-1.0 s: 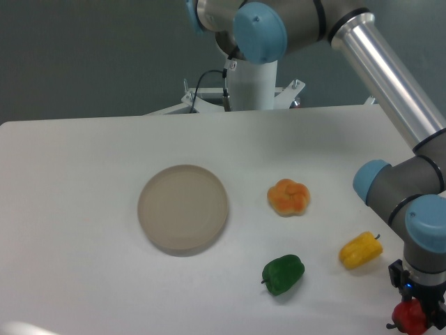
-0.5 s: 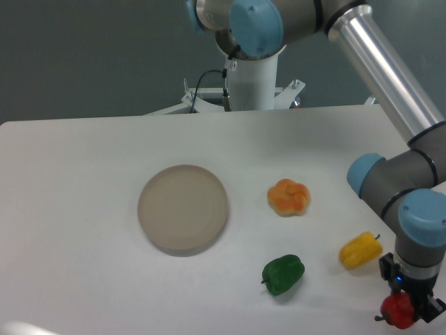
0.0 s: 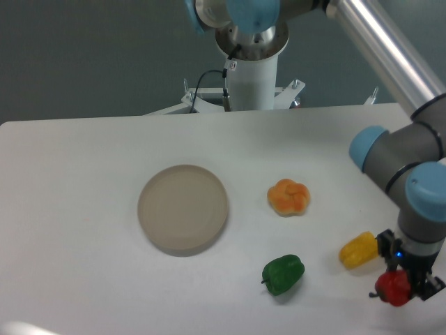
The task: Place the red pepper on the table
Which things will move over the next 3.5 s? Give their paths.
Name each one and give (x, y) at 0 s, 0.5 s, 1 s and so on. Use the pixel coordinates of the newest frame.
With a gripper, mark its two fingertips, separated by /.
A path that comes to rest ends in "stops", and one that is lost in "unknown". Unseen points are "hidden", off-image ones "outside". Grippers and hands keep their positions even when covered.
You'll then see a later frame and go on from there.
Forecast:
red pepper: (393, 288) (413, 234) (401, 201) (378, 206) (371, 212) stops
gripper: (408, 293)/(393, 277) (428, 240)/(415, 224) (408, 205)/(400, 190) (383, 214)/(377, 199) (381, 220)/(375, 205) (383, 222)/(376, 205) (406, 224)/(387, 193) outside/(416, 182)

